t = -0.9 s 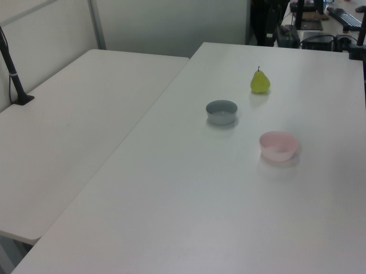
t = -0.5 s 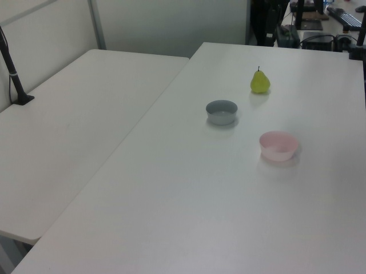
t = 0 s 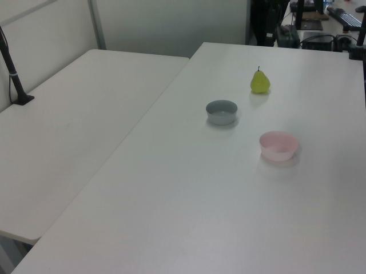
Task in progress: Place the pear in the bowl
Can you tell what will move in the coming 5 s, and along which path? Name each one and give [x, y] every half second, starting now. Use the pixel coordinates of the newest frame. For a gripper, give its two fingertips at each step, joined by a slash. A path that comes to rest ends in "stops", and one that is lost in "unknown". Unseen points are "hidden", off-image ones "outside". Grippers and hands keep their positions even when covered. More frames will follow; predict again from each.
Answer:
green pear: [260, 83] [260, 83] [260, 83] [260, 83] [260, 83] [260, 83] [260, 83] [260, 82] [263, 71] [269, 56] [276, 37]
gripper: [272, 36]/[268, 45] [273, 32]/[273, 42] [279, 25]/[283, 36] [279, 26]/[283, 37] [272, 47]/[275, 58] [264, 64]/[266, 76] [260, 77]/[262, 88] [260, 80]/[261, 89] [263, 72]/[265, 80] [269, 56]/[271, 63] [278, 37]/[278, 43]

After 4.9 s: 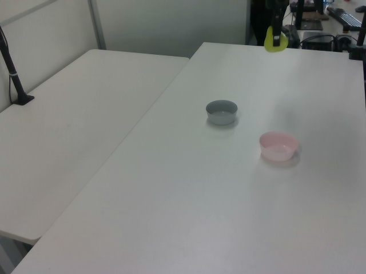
green pear: [276, 40] [280, 23] [282, 48] [284, 84] [279, 115] [276, 134] [277, 139] [280, 141] stops
gripper: [277, 41]/[276, 47] [282, 24]/[281, 29] [283, 46]/[284, 51] [287, 85]/[287, 92] [281, 117]/[283, 126] [275, 133]/[277, 143] [276, 136]/[279, 147] [275, 130]/[279, 144] [273, 109]/[276, 122] [276, 59]/[275, 69] [279, 32]/[274, 40]

